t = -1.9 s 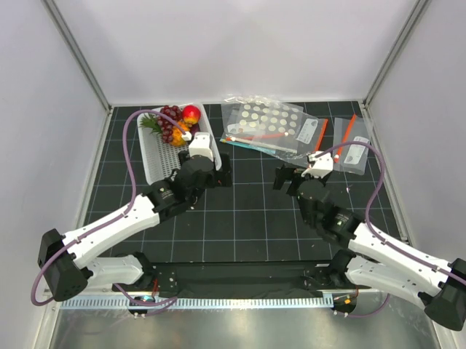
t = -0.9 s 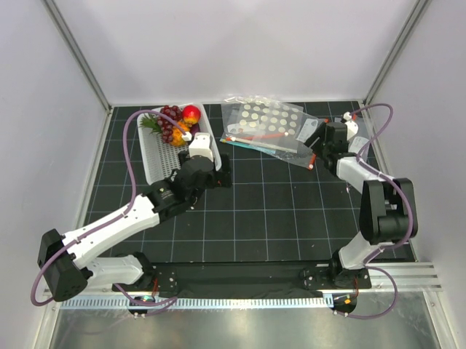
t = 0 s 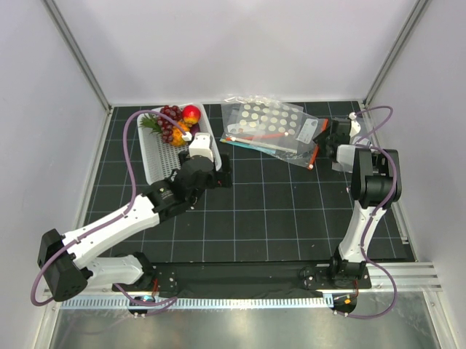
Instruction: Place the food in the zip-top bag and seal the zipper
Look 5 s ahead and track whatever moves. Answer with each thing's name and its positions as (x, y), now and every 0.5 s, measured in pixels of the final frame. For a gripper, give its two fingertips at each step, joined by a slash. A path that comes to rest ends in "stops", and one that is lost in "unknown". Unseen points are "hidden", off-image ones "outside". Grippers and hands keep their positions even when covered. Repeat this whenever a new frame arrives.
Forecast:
clear zip-top bag with orange zipper: (290, 136) (289, 137) (279, 143) (270, 168) (254, 171) (251, 173) (248, 172) stops
robot's left gripper: (204, 168)/(231, 169) (204, 168)/(231, 169) (209, 169)/(235, 173) (221, 172)/(245, 180) (237, 177)/(257, 187) (243, 176)/(263, 187) (249, 180)/(263, 188) (247, 180)/(265, 190) (247, 180)/(265, 191) (255, 185)/(255, 185) (254, 184)/(254, 184)
robot's right gripper: (316, 139)/(322, 145) (316, 145)/(316, 145) (300, 135)/(300, 135) (282, 157)/(282, 157) (272, 165)/(272, 165) (266, 167)/(266, 167) (264, 168)/(264, 168) (263, 168)/(263, 168) (259, 169)/(259, 169) (255, 170)/(261, 170) (256, 170)/(265, 169)

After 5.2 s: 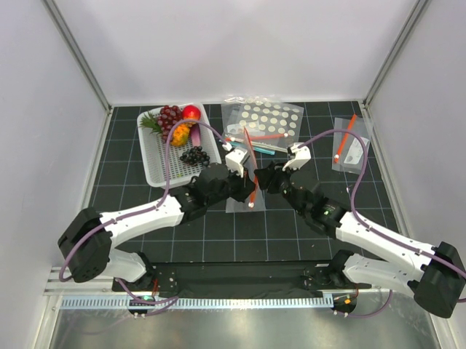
clear zip-top bag with orange zipper: (245, 174) (247, 177) (246, 183) (245, 186) (245, 184) (246, 181) (255, 177) (267, 173) (260, 174) (250, 178) (246, 182)
robot's left gripper: (257, 186)/(257, 186) (259, 190)/(259, 190) (258, 190)/(258, 190) (256, 189)/(256, 189) (258, 189)/(258, 189) (258, 189)/(258, 189) (254, 182)/(255, 183) (238, 172)/(259, 180) (222, 173)/(243, 175) (214, 174)/(235, 175) (233, 176)/(233, 176)
robot's right gripper: (256, 170)/(265, 169) (261, 168)/(270, 167) (261, 169)/(269, 168) (254, 173)/(262, 172) (259, 167)/(267, 166) (257, 171)/(264, 170) (275, 163)/(275, 163) (284, 150)/(284, 150) (258, 169)/(258, 169) (246, 174)/(246, 174) (249, 173)/(249, 173)

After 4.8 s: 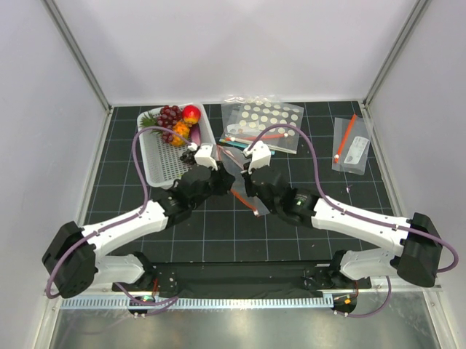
clear zip-top bag with orange zipper: (246, 181) (244, 183) (243, 184) (249, 182) (267, 180) (273, 180) (278, 182) (305, 189) (313, 190) stops
robot's left gripper: (230, 177)/(234, 177) (234, 177)/(234, 178) (233, 178)/(233, 178) (229, 174)/(229, 174) (239, 181)/(239, 181) (233, 181)/(242, 181) (212, 166)/(235, 166) (178, 164)/(204, 158) (155, 132)/(179, 120) (154, 148)/(176, 137) (164, 159)/(187, 147)
robot's right gripper: (245, 174)/(245, 174) (247, 176)/(251, 175) (241, 180)/(249, 177) (247, 179)/(248, 179) (284, 159)/(286, 159) (291, 157)/(293, 157) (286, 159)/(289, 159) (286, 159)/(289, 159) (275, 163)/(280, 162) (268, 172)/(286, 169) (279, 187)/(292, 184)

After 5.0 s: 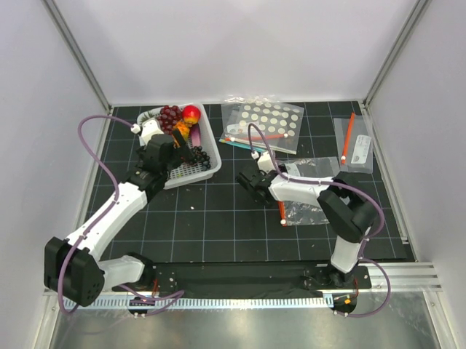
clear zip-top bag with orange zipper: (313, 190) (315, 190) (299, 186) (293, 185) (290, 185) (287, 185) (281, 185) (279, 184) stops
bunch of red grapes: (169, 122) (169, 122) (169, 122) hidden hidden (191, 129) (224, 151) (245, 163) (202, 150) (189, 167) (191, 166)
robot's left gripper: (164, 159)/(187, 148) (166, 157)/(189, 147) (166, 157)/(189, 146) (155, 142)/(175, 129) (170, 130)/(175, 127) (179, 117)/(184, 115) (214, 146)/(218, 146) (248, 160)/(251, 161) (195, 147)/(199, 146) (166, 156)/(188, 146) (156, 157)/(174, 140)
robot's right gripper: (280, 187)/(293, 184) (289, 184)/(289, 184) (283, 179)/(283, 179) (278, 180)/(278, 180) (279, 179)/(279, 179) (279, 180)/(279, 180) (272, 180)/(272, 180) (268, 179)/(268, 179) (271, 177)/(271, 177) stops

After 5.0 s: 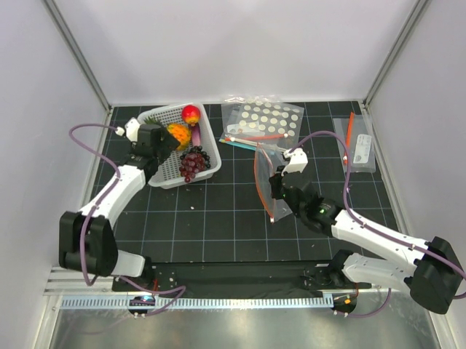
clear zip-top bag with orange zipper: (278, 182) (277, 185) (277, 185) (277, 185) (275, 186) (273, 187) (271, 191) (270, 196) (276, 198) (287, 198) (281, 194)
toy pineapple: (168, 132) (168, 132) (168, 132) (170, 133) (189, 141) (213, 151) (235, 163) (236, 171) (241, 178) (248, 184) (248, 184)
red apple: (191, 114) (191, 114) (191, 114) (191, 116) (181, 125) (168, 137) (165, 149) (167, 154) stops
robot's left gripper: (157, 159)/(174, 141) (158, 138)/(171, 118) (154, 142)/(165, 124) (161, 128)/(162, 127) (167, 104)/(168, 102) (201, 131)/(202, 130) (235, 149)/(236, 149) (234, 154)/(236, 154) (236, 164)/(237, 164) (244, 171)/(245, 171) (245, 168)/(245, 168)
robot's right gripper: (272, 178)/(272, 178) (271, 180)/(271, 180) (271, 180)/(271, 180) (270, 180)/(270, 180) (273, 180)/(273, 180) (266, 183)/(266, 183) (256, 186)/(256, 186) (254, 187)/(254, 187) (258, 184)/(258, 184) (262, 181)/(262, 181) (261, 180)/(261, 180)

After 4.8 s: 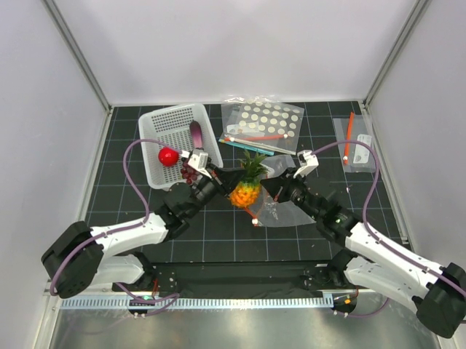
clear zip-top bag with orange zipper: (281, 193) (280, 197) (279, 200) (281, 196) (281, 193) (278, 192) (276, 193) (275, 193) (273, 193) (272, 192) (281, 190)
toy pineapple: (248, 184) (249, 184) (250, 186) (249, 191) (247, 195) (241, 193) (238, 187) (236, 183) (238, 183) (246, 181) (250, 183)
robot's left gripper: (245, 169)/(245, 169) (254, 171)/(254, 171) (259, 169)/(267, 173) (251, 176)/(271, 185) (251, 180)/(252, 181) (237, 183)/(240, 184) (238, 177)/(241, 178) (228, 171)/(232, 172) (227, 174)/(230, 175) (235, 169)/(238, 171) (237, 174)/(240, 175)

